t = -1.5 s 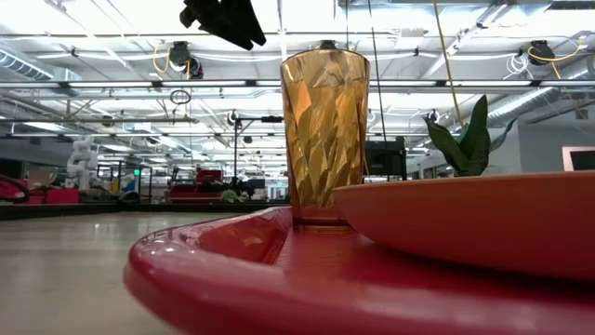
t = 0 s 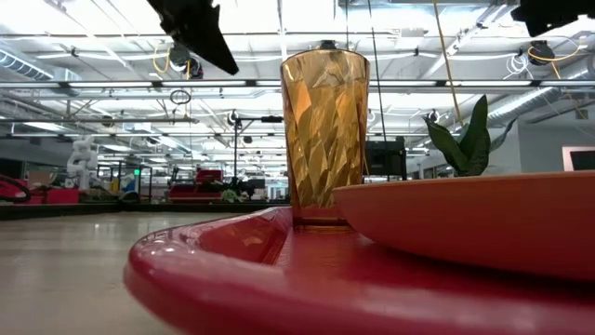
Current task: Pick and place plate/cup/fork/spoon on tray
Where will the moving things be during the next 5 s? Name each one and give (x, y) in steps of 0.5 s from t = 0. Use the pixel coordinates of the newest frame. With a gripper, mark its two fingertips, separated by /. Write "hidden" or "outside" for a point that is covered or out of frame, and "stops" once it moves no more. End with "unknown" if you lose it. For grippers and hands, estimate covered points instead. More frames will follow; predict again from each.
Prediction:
robot's left gripper: (238, 71)/(238, 71) (231, 94)/(231, 94) (210, 89)/(210, 88) (210, 88)/(210, 88) (210, 88)/(210, 88) (211, 87)/(211, 86) (210, 82)/(210, 82) (187, 92)/(187, 92) (173, 92)/(173, 92) (162, 72)/(162, 72) (151, 58)/(151, 58)
robot's right gripper: (509, 5)/(509, 5) (508, 12)/(508, 12) (494, 14)/(494, 14) (478, 41)/(478, 41) (460, 69)/(460, 69) (471, 67)/(471, 67) (472, 74)/(472, 74) (472, 77)/(472, 77) (471, 55)/(471, 55) stops

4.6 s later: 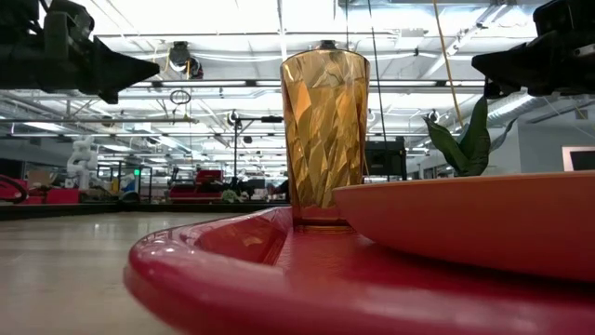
robot's left gripper: (160, 67)/(160, 67) (149, 57)/(148, 56) (149, 70)/(149, 70) (145, 81)/(143, 79) stops

